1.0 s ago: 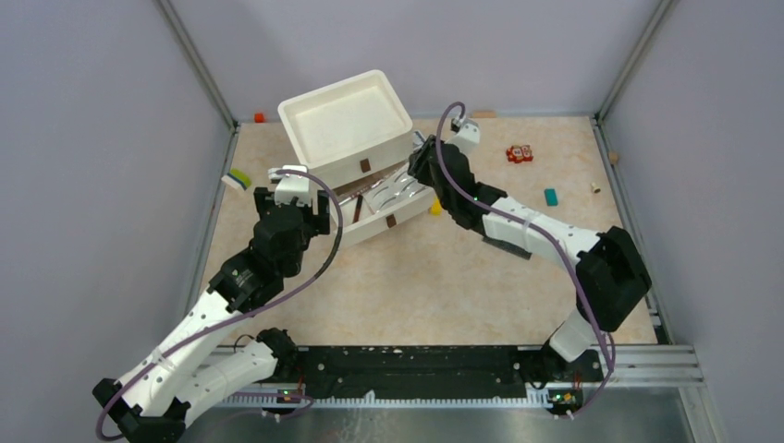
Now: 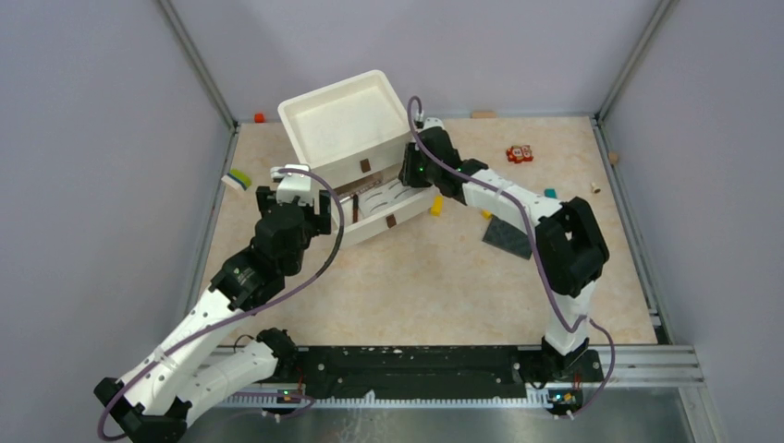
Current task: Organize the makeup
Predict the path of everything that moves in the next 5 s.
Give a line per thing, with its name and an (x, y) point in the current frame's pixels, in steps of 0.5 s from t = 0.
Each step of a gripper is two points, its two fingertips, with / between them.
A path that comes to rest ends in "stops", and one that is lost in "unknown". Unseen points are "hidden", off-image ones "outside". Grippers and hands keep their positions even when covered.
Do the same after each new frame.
white drawer organizer: (355, 154) (355, 154) (355, 154) (355, 154) (355, 154) (351, 152) (345, 149) (339, 146) (337, 142) (341, 143) (344, 146)
white eyebrow stencil card: (388, 196) (386, 195) (387, 194) (387, 193) (387, 193) (384, 191) (379, 188) (373, 185) (362, 181) stops
dark brown makeup stick: (355, 208) (353, 210) (353, 210) (353, 210) (353, 210) (351, 209) (347, 205) (344, 202) (332, 194) stops
robot's left gripper: (283, 199)/(322, 201) (283, 199)/(321, 201) (285, 195)/(324, 197) (277, 151)/(314, 144) (265, 144)/(294, 133) (271, 138)/(297, 127) (282, 134)/(296, 128) (274, 132)/(283, 128) (271, 130)/(281, 126) (278, 129)/(286, 125) (283, 128)/(290, 125)
robot's right gripper: (400, 176)/(407, 176) (399, 180)/(406, 179) (411, 168)/(418, 167) (421, 218)/(427, 217) (419, 225)/(425, 224) (411, 224)/(411, 223) (398, 212)/(398, 212) (385, 205)/(385, 205) (375, 202)/(375, 202) (354, 169)/(355, 169) (373, 183)/(373, 183)

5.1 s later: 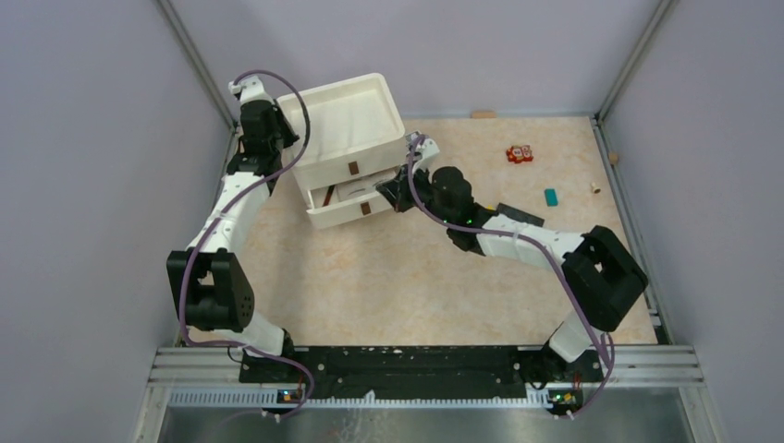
robot's left gripper: (283, 128)/(290, 125) (283, 128)/(290, 125) (283, 129)/(290, 126) (283, 129)/(290, 126) (280, 131)/(287, 128) (280, 145)/(294, 139) (285, 149)/(313, 140) (269, 141)/(307, 134) (273, 201)/(309, 196) stops
robot's right gripper: (376, 186)/(377, 186) (374, 212)/(374, 212) (360, 192)/(360, 192) (367, 184)/(368, 184) (372, 179)/(372, 179) (382, 171)/(383, 171) (391, 158)/(391, 158) (448, 163)/(449, 162) (482, 209)/(496, 207) (468, 219)/(502, 219) (470, 213)/(506, 214)

